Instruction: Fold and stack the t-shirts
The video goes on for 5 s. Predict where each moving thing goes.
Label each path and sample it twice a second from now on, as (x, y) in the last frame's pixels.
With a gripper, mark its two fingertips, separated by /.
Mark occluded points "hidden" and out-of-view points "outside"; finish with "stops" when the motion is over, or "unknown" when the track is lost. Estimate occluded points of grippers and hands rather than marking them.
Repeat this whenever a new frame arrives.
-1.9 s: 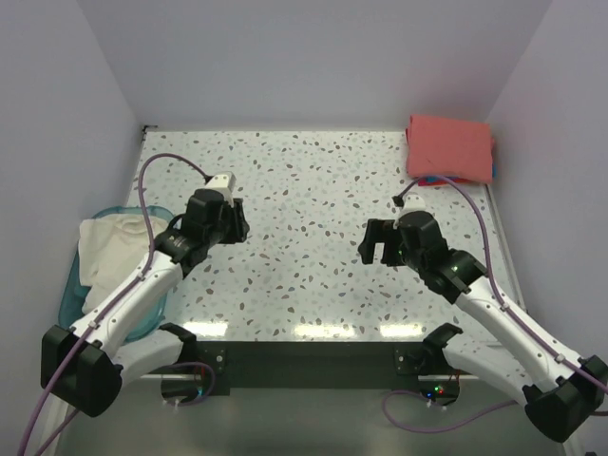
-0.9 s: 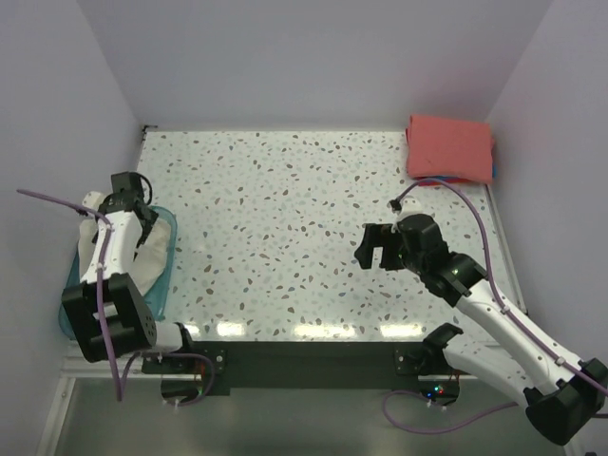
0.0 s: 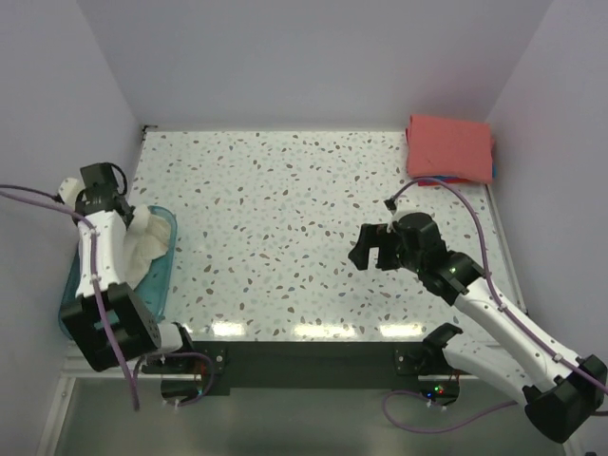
white t-shirt with red Coca-Cola print: (125, 247) (171, 169) (276, 180) (304, 203) (287, 222) (285, 218) (293, 203) (310, 203) (304, 203) stops
robot's left gripper: (120, 226)/(120, 226) (177, 78)/(177, 78) (285, 89)/(285, 89) (231, 116)/(231, 116) (221, 182)/(221, 182) (219, 180)/(219, 180) (180, 154)/(180, 154) (206, 161)/(208, 160) (201, 189)/(216, 172) (208, 206)/(219, 193) (222, 213)/(233, 203)
robot's right gripper: (350, 254)/(379, 250) (348, 251)/(376, 246) (359, 232)/(390, 230) (346, 232)/(377, 232) (335, 254)/(362, 258) (336, 244)/(336, 244) (393, 173)/(393, 173) (379, 129)/(379, 129) (359, 165)/(384, 171) (331, 260)/(354, 262) (336, 235)/(336, 235)

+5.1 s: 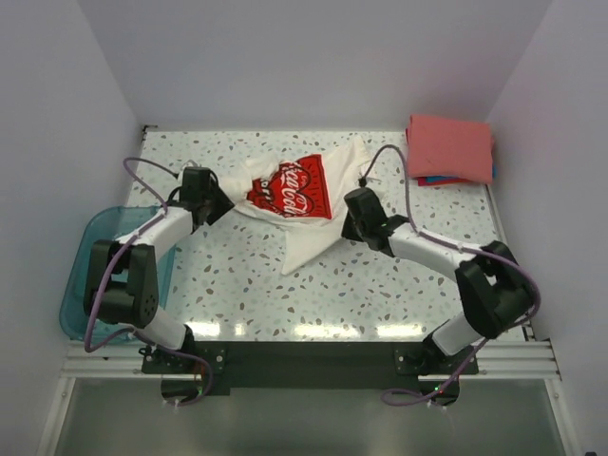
white t-shirt with red Coca-Cola print: (302, 198) (333, 202) (337, 207) (338, 207) (338, 207) (332, 203) (327, 213) (322, 229) stops
robot's left gripper: (223, 213)/(232, 204) (245, 211)/(260, 200) (280, 222)/(296, 221) (291, 231)/(304, 232) (299, 236)/(300, 236) (219, 195)/(219, 195) (216, 242)/(216, 242) (220, 278)/(220, 278) (199, 258)/(199, 258) (200, 254)/(200, 254) (200, 249)/(200, 249)
robot's right gripper: (347, 228)/(347, 228) (389, 188)/(389, 188) (387, 196)/(387, 196) (387, 199)/(387, 199) (388, 201)/(388, 201) (407, 194)/(407, 194) (408, 195)/(408, 195) (392, 228)/(417, 232) (394, 254)/(416, 260) (390, 285)/(401, 290) (390, 267)/(405, 273)

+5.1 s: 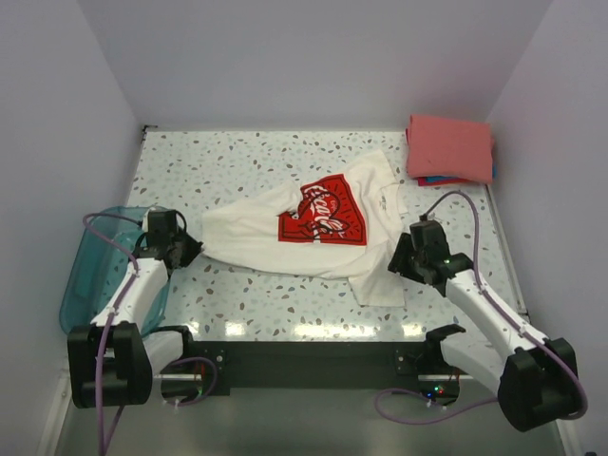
white t-shirt with red Coca-Cola print: (318, 230) (318, 229) (318, 216) (317, 200) (303, 201) (303, 189) (307, 174) (310, 186) (309, 202) (310, 198) (310, 197)
robot's left gripper: (200, 249)/(200, 249) (201, 247)/(201, 247) (183, 204)/(183, 204) (138, 135)/(138, 135) (194, 99)/(194, 99) outside (187, 138)/(187, 138) (206, 240)/(206, 240) (201, 230)/(201, 230) (201, 225)/(201, 225) (201, 220)/(201, 220)
robot's right gripper: (390, 266)/(406, 272) (395, 278)/(395, 278) (428, 197)/(428, 197) (499, 130)/(499, 130) (377, 54)/(377, 54) outside (410, 134)/(410, 134) (406, 247)/(406, 247) (401, 228)/(401, 228) (404, 207)/(404, 207) (402, 200)/(402, 200)

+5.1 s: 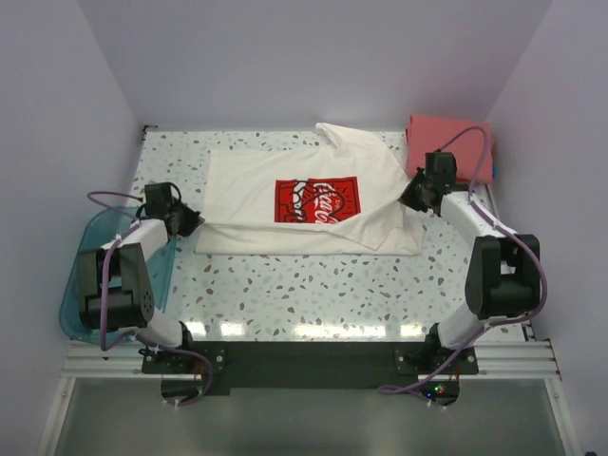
robot's left gripper: (202, 220)/(202, 220) (202, 212)/(214, 196) (217, 240)/(228, 229) (216, 245)/(227, 235) (215, 245)/(226, 235) (216, 245)/(226, 235) (214, 246)/(228, 233) stops
robot's right gripper: (402, 199)/(402, 199) (393, 192)/(409, 201) (374, 234)/(387, 239) (378, 235)/(378, 236) (371, 202)/(371, 202) (358, 185)/(358, 185) (342, 180)/(357, 183) (333, 181)/(345, 182) (342, 186)/(344, 186) (335, 187)/(335, 187) (326, 187)/(340, 186)

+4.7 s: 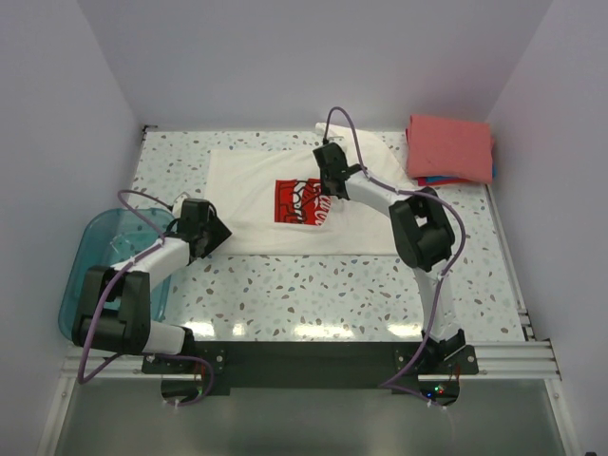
white t-shirt with red Coca-Cola print: (310, 197) (310, 197) (310, 197) (310, 197) (310, 197) (317, 204) (319, 228) (320, 236) stops
robot's left gripper: (214, 245)/(228, 232) (202, 249)/(218, 232) (195, 262)/(210, 245) (195, 257)/(208, 242) (198, 247)/(200, 246) (200, 246)/(200, 246) (195, 265)/(201, 257) (207, 194)/(217, 185) (223, 168)/(232, 163) (224, 175)/(234, 170) (223, 175)/(233, 170)
robot's right gripper: (332, 187)/(332, 187) (336, 179)/(355, 179) (390, 236)/(406, 243) (405, 249)/(421, 259) (412, 247)/(412, 247) (428, 241)/(428, 241) (433, 255)/(445, 265) (405, 188)/(426, 199) (371, 134)/(390, 136) (373, 146)/(392, 145) (371, 152)/(389, 152)

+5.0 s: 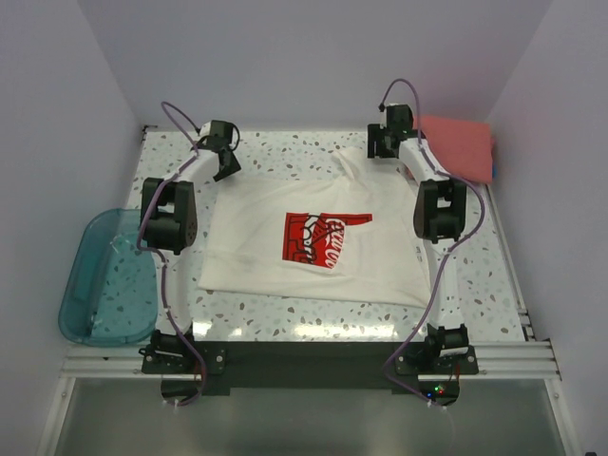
white t-shirt with red Coca-Cola print: (320, 237) (320, 237) (320, 237) (320, 237) (320, 235) (315, 220) (311, 215) (310, 220) (309, 228) (309, 233) (309, 234)
robot's left gripper: (223, 175)/(233, 170) (222, 175)/(229, 171) (220, 168)/(222, 168) (217, 175)/(227, 170) (224, 174)/(224, 174) (215, 161)/(215, 161) (206, 156)/(206, 156) (198, 158)/(198, 158) (193, 182)/(193, 182) (190, 208)/(190, 208) (187, 224)/(197, 210)
robot's right gripper: (371, 152)/(389, 152) (378, 156)/(379, 156) (377, 155)/(377, 155) (378, 150)/(378, 150) (378, 150)/(378, 150) (383, 126)/(383, 126) (386, 138)/(386, 138) (396, 144)/(396, 144) (401, 177)/(401, 177) (403, 202)/(403, 202) (389, 212)/(406, 219)

